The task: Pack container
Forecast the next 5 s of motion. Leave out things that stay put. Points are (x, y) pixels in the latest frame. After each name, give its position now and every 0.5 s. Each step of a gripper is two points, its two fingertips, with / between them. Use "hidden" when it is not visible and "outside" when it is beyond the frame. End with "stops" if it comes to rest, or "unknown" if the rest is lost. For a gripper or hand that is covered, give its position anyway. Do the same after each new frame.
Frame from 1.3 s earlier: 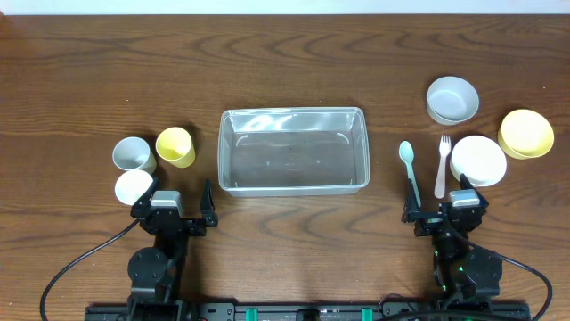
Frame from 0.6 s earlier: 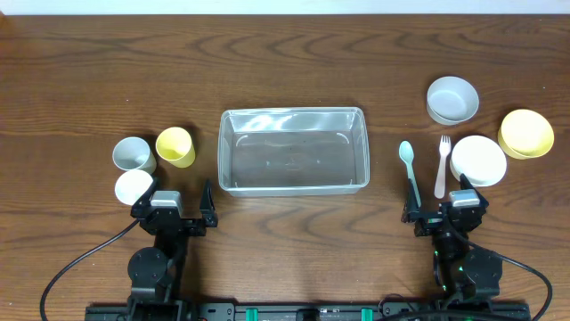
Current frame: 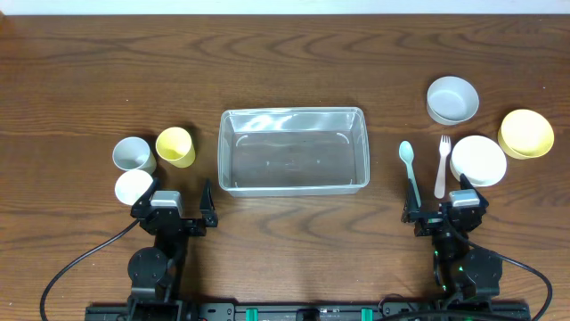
robot's left gripper: (158, 181)/(205, 182) (158, 181)/(205, 182) (158, 181)/(205, 182) (158, 181)/(205, 182) (158, 181)/(205, 182) (158, 181)/(205, 182) (158, 181)/(205, 182) (145, 184)/(195, 181) (135, 168)/(190, 161) (149, 132)/(200, 126) (160, 138)/(205, 132)
robot's right gripper: (410, 181)/(459, 176) (410, 181)/(459, 176) (410, 181)/(459, 176) (410, 181)/(459, 176) (410, 181)/(459, 176) (410, 181)/(459, 176) (409, 182)/(458, 176) (411, 178)/(459, 173) (403, 173)/(450, 172) (397, 163)/(442, 167) (398, 168)/(444, 171)

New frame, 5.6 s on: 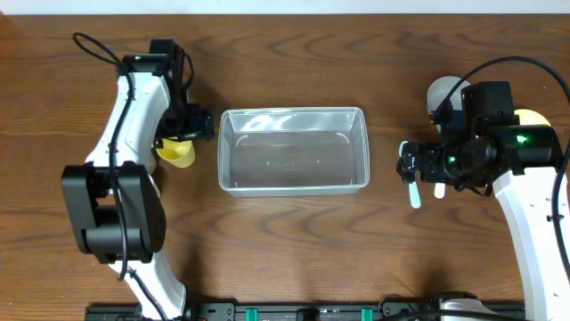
yellow cup: (175, 147) (175, 147) (173, 151) (182, 133) (231, 132) (249, 139) (245, 140) stops
robot's left gripper: (164, 146)/(206, 140) (178, 151)/(199, 148) (188, 150)/(189, 150) (192, 137)/(193, 137) (252, 128)/(253, 128) (265, 144)/(266, 144) (253, 139)/(261, 141) (245, 144)/(263, 148) (152, 108)/(182, 104) (126, 135)/(152, 126) (141, 154)/(163, 146)

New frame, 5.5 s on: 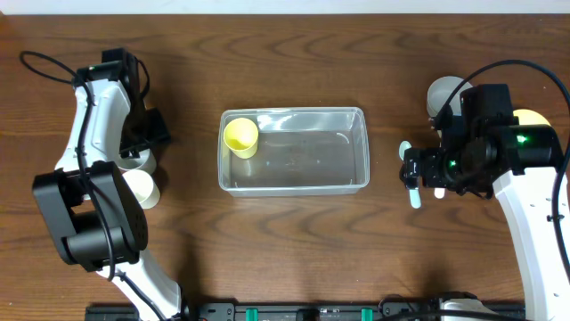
grey cup: (134, 156) (136, 157) (138, 159) (139, 161) (151, 153) (188, 132) (219, 150) (236, 165) (239, 171) stops
robot's left gripper: (139, 155)/(163, 146) (148, 157)/(160, 153) (151, 156)/(157, 154) (153, 155)/(154, 155) (153, 150)/(154, 149) (205, 127)/(206, 127) (242, 159)/(243, 159) (251, 172)/(252, 172) (246, 173)/(261, 178) (222, 149)/(251, 155) (123, 175)/(161, 161)

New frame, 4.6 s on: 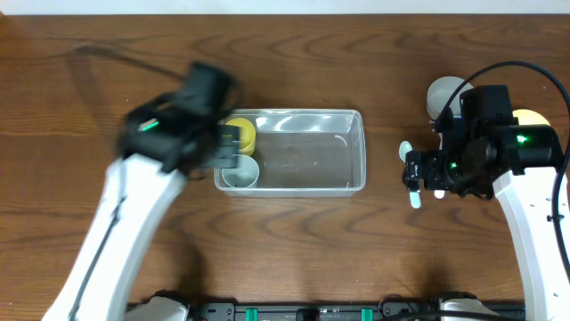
white cup: hidden (139, 194) (140, 202) (145, 199) (161, 163) hidden hidden hidden (269, 139) stops
robot's left gripper: (194, 145)/(232, 148) (124, 185)/(160, 170) (143, 206)/(171, 193) (158, 203)/(159, 202) (195, 136)/(196, 136) (270, 125)/(271, 125) (280, 137)/(281, 138) (279, 143)/(284, 146) (269, 140)/(293, 153) (233, 112)/(279, 131) (138, 138)/(193, 129)
robot's right gripper: (404, 178)/(451, 181) (405, 180)/(453, 182) (406, 181)/(453, 183) (406, 181)/(453, 184) (405, 177)/(453, 179) (405, 166)/(452, 172) (405, 166)/(452, 172) (405, 167)/(452, 173) (405, 167)/(452, 173) (409, 164)/(457, 171) (440, 175)/(495, 185)

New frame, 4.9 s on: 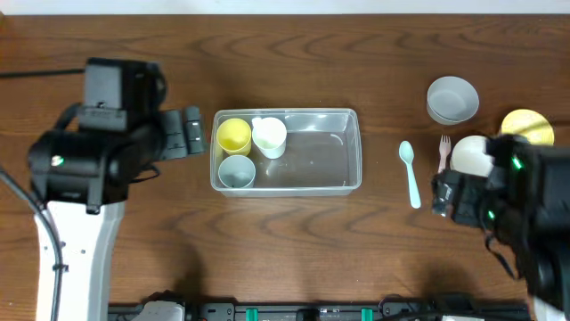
grey bowl: (452, 100) (452, 100) (452, 100) (452, 100) (452, 100) (452, 104) hidden hidden (343, 129) (327, 142) (323, 145)
robot's left gripper: (141, 132)/(197, 126) (152, 154)/(201, 140) (150, 158)/(200, 144) (147, 162)/(198, 148) stops
robot's right gripper: (433, 178)/(486, 188) (439, 125)/(494, 130) (456, 93)/(505, 92) (417, 116)/(455, 109) (418, 117)/(439, 113) (426, 115)/(430, 114) (428, 109)/(428, 109) (366, 96)/(367, 96) (319, 132)/(320, 131) (312, 151)/(315, 148) (311, 148)/(318, 143)

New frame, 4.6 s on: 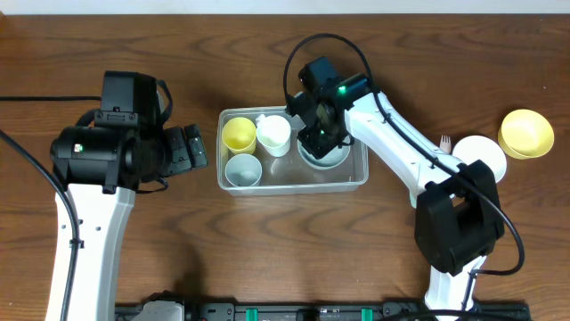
white bowl: (478, 161) (478, 161) (478, 161) (478, 161) (478, 161) (479, 163) (483, 169) (457, 117) (331, 105) (323, 143) (324, 143)
robot's right gripper: (310, 150)/(316, 146) (315, 143)/(323, 138) (464, 84)/(496, 93) (459, 140)/(484, 153) (450, 150)/(476, 162) (451, 159)/(464, 166) (458, 162)/(458, 162) (426, 110)/(426, 110) (315, 135)/(316, 133) (303, 156)/(316, 137) (308, 152)/(323, 133)

